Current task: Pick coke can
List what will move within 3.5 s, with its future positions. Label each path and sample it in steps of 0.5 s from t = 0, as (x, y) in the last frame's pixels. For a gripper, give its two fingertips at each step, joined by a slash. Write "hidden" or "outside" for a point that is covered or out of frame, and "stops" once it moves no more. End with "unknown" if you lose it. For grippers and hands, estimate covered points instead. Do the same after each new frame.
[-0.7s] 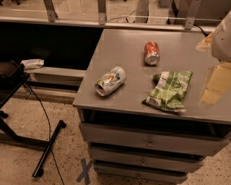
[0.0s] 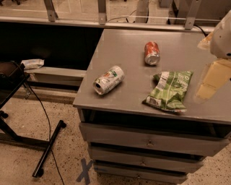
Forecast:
robot gripper: (198, 101)/(199, 47) (182, 80)/(193, 40) (166, 59)/(187, 33) (152, 44)/(183, 30) (142, 43)/(182, 36) (138, 45)/(176, 45) (140, 51)/(169, 51) (143, 57)/(163, 55)

